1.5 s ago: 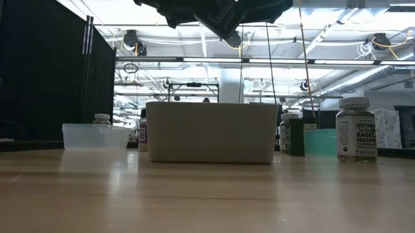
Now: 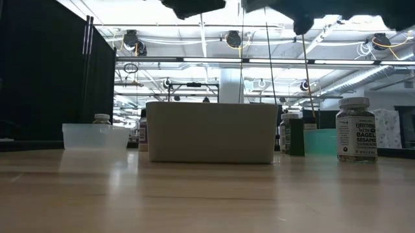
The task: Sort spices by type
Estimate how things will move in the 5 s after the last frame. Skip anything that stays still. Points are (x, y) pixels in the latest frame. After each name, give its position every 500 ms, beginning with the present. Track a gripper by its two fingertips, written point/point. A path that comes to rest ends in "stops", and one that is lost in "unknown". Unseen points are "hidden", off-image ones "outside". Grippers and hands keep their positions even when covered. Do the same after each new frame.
black rectangular spice tin: (254, 0) hidden (261, 0) (261, 0) (262, 1) (262, 2) (261, 8) (250, 30) (242, 47) (244, 44) (244, 42)
robot's left gripper: (225, 6)/outside outside outside outside outside outside outside (252, 8)/(256, 4) (238, 51)/(241, 51) (242, 41)/(245, 39) (243, 36)/(246, 33)
robot's right gripper: outside outside outside outside outside/(263, 4) (264, 1)/(262, 8) (263, 7)/(262, 16) (263, 18)/(261, 30) (273, 34)/(272, 43) (264, 13)/(259, 21) (253, 29)/(246, 34)

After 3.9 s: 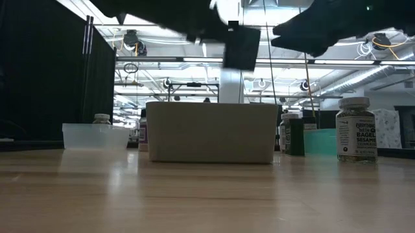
black rectangular spice tin: (242, 48) (243, 44) (244, 42) (243, 42) (269, 60) (297, 86) (326, 113) (323, 129) (317, 137) stops
robot's left gripper: (241, 41)/(244, 41) (241, 44)/(244, 42) (243, 35)/(246, 33) (243, 36)/(247, 33) (236, 39)/(241, 38) (217, 19)/(223, 17) (188, 1)/outside outside outside (174, 17)/(179, 13) (145, 11)/outside
robot's right gripper: (272, 32)/(271, 43) (267, 11)/(262, 20) (253, 26)/(247, 32) (248, 35)/(246, 36) (259, 46)/(259, 48) (300, 56)/(304, 57) (323, 95)/(330, 94) (323, 120)/(329, 120) (315, 123)/(328, 124) (300, 85)/(310, 89) (282, 28)/(284, 39)

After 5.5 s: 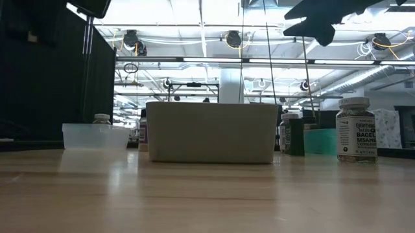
bagel sesame seasoning jar: (356, 130) (356, 130) (356, 130) (356, 130) (356, 130) (356, 130) (356, 130) (356, 130) (357, 130) (359, 129) (347, 127)
robot's left gripper: (55, 50)/(58, 34) (93, 31)/(95, 25) (142, 45)/(144, 41) (161, 48)/(163, 45) (162, 46)/(164, 42) (171, 33)/(173, 29) (178, 24)/(179, 20) (178, 24)/(179, 21) (177, 20)/(177, 17) (177, 20)/(178, 17) (183, 13)/(183, 9)
robot's right gripper: (284, 19)/(284, 33) (285, 21)/(284, 33) (286, 26)/(286, 38) (286, 30)/(287, 40) (286, 30)/(287, 40) (309, 57)/(313, 67) (346, 75)/(352, 81) (352, 90)/(360, 95) (350, 105)/(360, 108) (346, 106)/(356, 113) (336, 92)/(345, 105)

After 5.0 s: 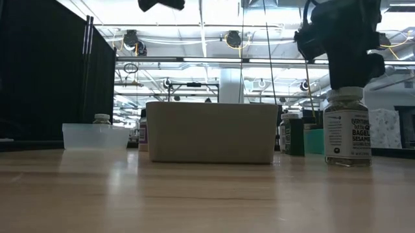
robot's left gripper: (183, 13)/(183, 9) outside outside (318, 45)/(340, 32) (320, 56)/(348, 38) (332, 77)/(362, 61) (328, 86)/(356, 75) (330, 90)/(358, 80) (333, 93)/(360, 83) (341, 93)/(371, 85) (340, 97)/(364, 92)
robot's right gripper: (336, 92)/(345, 105) (351, 76)/(357, 96) (349, 48)/(348, 62) (338, 24)/(334, 41) stops

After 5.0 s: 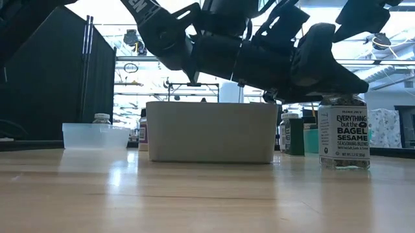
bagel sesame seasoning jar: (344, 125) (350, 112) (280, 53) (158, 68) (113, 90) (101, 106) (98, 116) (86, 123) (82, 129) stops
robot's left gripper: (339, 97)/(365, 92) (350, 85)/(372, 79) (277, 13)/(292, 6) (155, 51)/(168, 51) (113, 77)/(126, 79) (100, 93)/(114, 94) (96, 103)/(109, 103) (88, 107)/(102, 110) (84, 111)/(101, 114) (88, 101)/(105, 104) (133, 81)/(144, 73)
robot's right gripper: (337, 26)/(333, 42) (337, 26)/(334, 42) (334, 31)/(333, 44) (325, 31)/(327, 42) (321, 29)/(323, 39) (319, 29)/(322, 38) (318, 28)/(321, 38) (318, 28)/(321, 38) (318, 28)/(321, 38) (318, 28)/(322, 38) (315, 31)/(319, 40)

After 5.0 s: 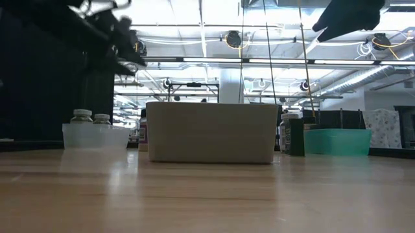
brown spice jar: hidden hidden hidden hidden hidden hidden hidden hidden hidden (26, 60) (89, 54)
robot's left gripper: (135, 77)/(146, 69) (169, 22)/outside (93, 19)/outside outside outside outside outside outside outside outside (118, 43)/(115, 27)
robot's right gripper: (314, 31)/(319, 40) (313, 31)/(318, 40) (312, 33)/(317, 41) (312, 35)/(316, 43) (312, 35)/(316, 43) (313, 36)/(317, 44) (313, 36)/(317, 44) (313, 36)/(317, 44) (313, 36)/(317, 44) (313, 36)/(317, 44) (326, 44)/(327, 53)

